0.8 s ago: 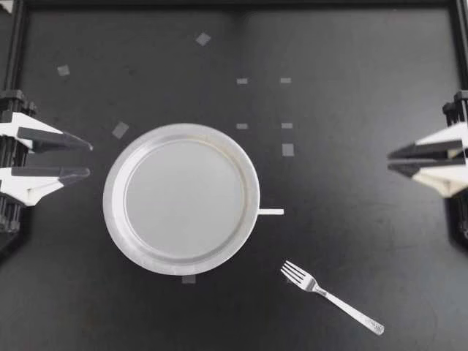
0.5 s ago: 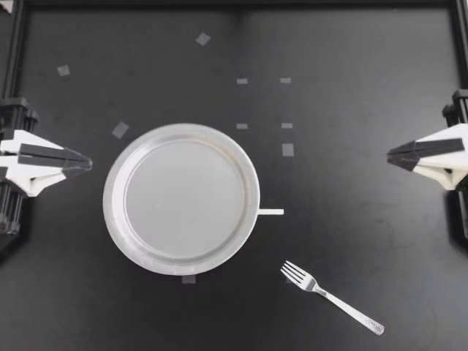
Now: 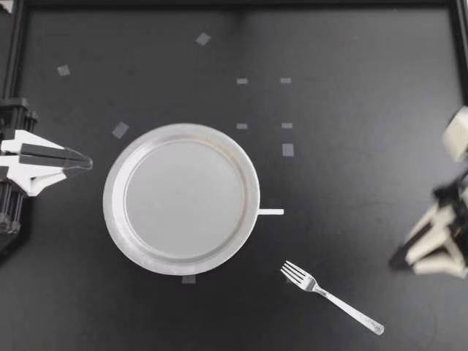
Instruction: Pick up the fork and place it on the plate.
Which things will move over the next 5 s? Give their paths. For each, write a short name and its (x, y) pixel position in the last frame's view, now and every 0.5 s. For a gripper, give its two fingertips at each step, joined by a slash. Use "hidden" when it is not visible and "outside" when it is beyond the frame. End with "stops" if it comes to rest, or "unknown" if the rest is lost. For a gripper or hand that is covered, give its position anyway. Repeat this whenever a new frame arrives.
silver fork: (332, 298) (332, 298) (332, 298) (331, 298) (330, 299) (324, 299) (276, 235) (242, 142) (187, 146) (173, 150) (159, 153)
robot's left gripper: (81, 163)/(81, 163) (88, 165)/(88, 165) (87, 165)/(87, 165) (89, 168)/(89, 168) (91, 170)/(91, 170) (91, 170)/(91, 170) (87, 166)/(87, 166) (135, 159)/(134, 161) (144, 135)/(142, 190) (165, 141)/(165, 191) (166, 160)/(162, 206)
robot's right gripper: (396, 257)/(396, 256) (360, 301)/(367, 275) (334, 311)/(346, 284) (321, 306)/(332, 282) (320, 300)/(330, 279) (325, 291)/(326, 289) (279, 227)/(279, 224) (251, 139)/(251, 136) (198, 143)/(197, 140) (164, 154)/(163, 151) (160, 150)/(160, 147)

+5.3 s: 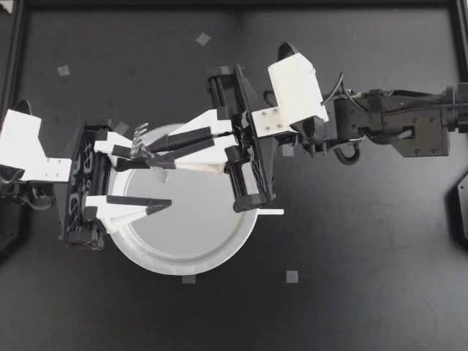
silver fork: (150, 155) (142, 153) (133, 150) (128, 158) (133, 203) (136, 214) (132, 219) stops
robot's left gripper: (166, 164)/(162, 206) (155, 180)/(155, 187) (154, 180)/(153, 187) (124, 189)/(124, 195) (93, 230)/(94, 235) (94, 238)/(96, 242) (87, 243)/(89, 247) (90, 243)/(93, 247) (85, 233)/(99, 259) (106, 225)/(117, 258) (114, 160)/(105, 208)
robot's right gripper: (159, 150)/(159, 147) (159, 150)/(159, 147) (164, 173)/(154, 124) (214, 168)/(208, 101) (237, 174)/(233, 112) (242, 176)/(237, 114) (242, 176)/(236, 115) (242, 177)/(235, 116) (242, 177)/(235, 116) (242, 176)/(235, 116) (252, 183)/(242, 123)

